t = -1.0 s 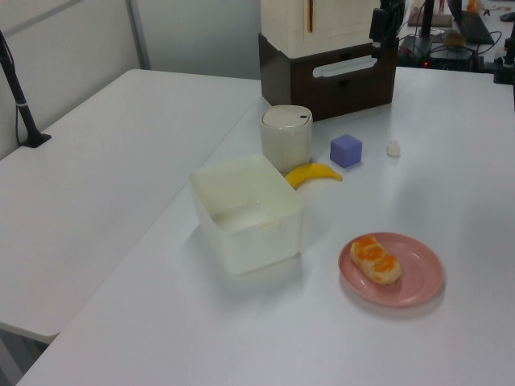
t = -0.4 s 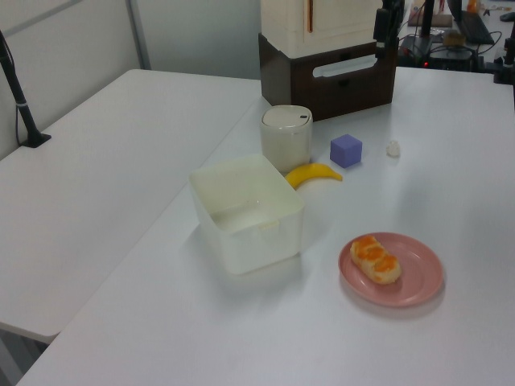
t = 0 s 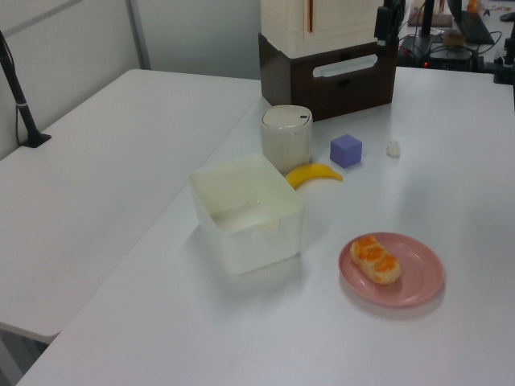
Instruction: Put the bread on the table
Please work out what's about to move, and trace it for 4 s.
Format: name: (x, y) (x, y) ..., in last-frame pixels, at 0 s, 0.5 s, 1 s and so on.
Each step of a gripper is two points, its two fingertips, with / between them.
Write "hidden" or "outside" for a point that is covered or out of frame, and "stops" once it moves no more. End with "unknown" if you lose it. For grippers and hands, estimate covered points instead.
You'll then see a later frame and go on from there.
orange-topped bread roll: (375, 260) (375, 260) (375, 260) (375, 260) (375, 260) (375, 260) (375, 259) (374, 257) (371, 214)
gripper: (392, 44)/(382, 56) (395, 46)/(385, 58) (392, 54)/(384, 67) (388, 68)/(382, 81) (371, 139)/(358, 158) (387, 228)/(369, 252) (392, 243)/(369, 265) (385, 259)/(368, 274) (378, 202)/(365, 215)

